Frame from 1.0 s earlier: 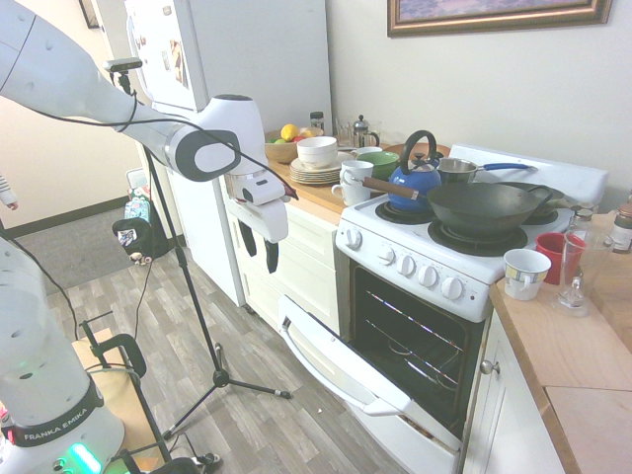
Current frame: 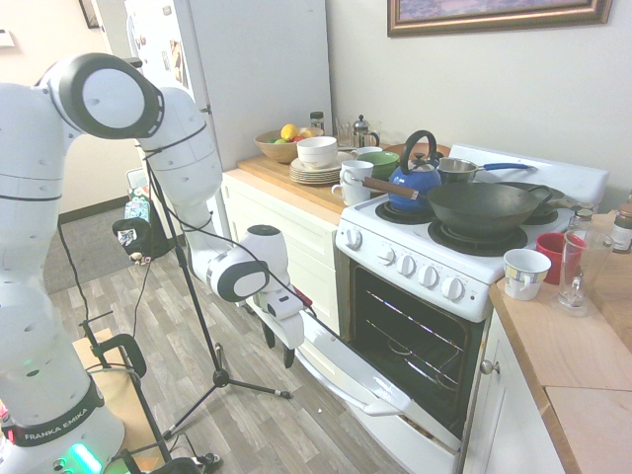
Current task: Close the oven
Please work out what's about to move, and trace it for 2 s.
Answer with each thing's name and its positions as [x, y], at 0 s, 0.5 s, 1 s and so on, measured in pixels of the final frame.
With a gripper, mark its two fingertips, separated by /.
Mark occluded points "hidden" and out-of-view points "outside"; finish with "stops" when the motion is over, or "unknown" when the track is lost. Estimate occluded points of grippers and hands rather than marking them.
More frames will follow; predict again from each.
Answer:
white oven door: [363, 378] [363, 378] [373, 375] [386, 366] [394, 360]
gripper: [289, 367]/[273, 349] [309, 362]/[294, 344] [310, 339]/[295, 323] [323, 311]/[308, 298] unknown

